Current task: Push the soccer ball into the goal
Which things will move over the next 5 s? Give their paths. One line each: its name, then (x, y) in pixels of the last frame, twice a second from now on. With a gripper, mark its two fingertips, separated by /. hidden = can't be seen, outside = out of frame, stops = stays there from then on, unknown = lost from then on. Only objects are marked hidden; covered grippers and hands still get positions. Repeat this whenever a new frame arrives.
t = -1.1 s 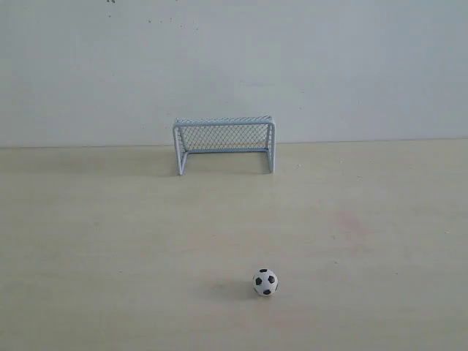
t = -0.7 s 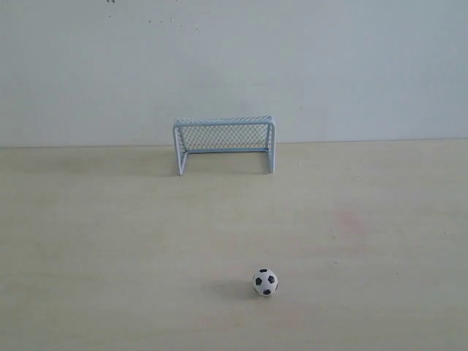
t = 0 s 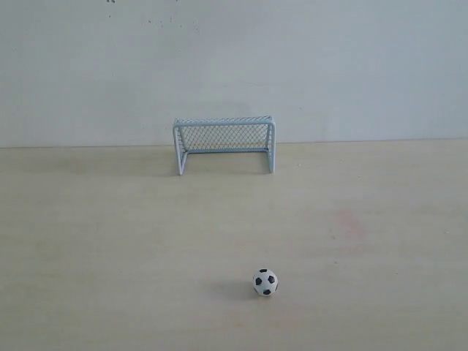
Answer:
robot's right gripper: outside outside outside (433, 242)/(433, 241) (329, 283)/(329, 283) (329, 277)/(329, 277) (329, 299)/(329, 299) (286, 305)/(286, 305) (287, 299)/(287, 299) (289, 326)/(289, 326) (282, 316)/(282, 316)

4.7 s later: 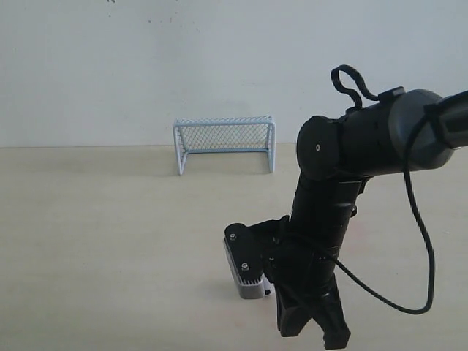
small black and white soccer ball: (265, 282) hidden (204, 161) (188, 177) (175, 198) (162, 224) (149, 262) hidden hidden hidden hidden
robot's right gripper: (289, 327)/(289, 326) (267, 266)/(267, 266) (270, 180)/(270, 179) (360, 153)/(360, 152) outside outside outside outside outside outside outside

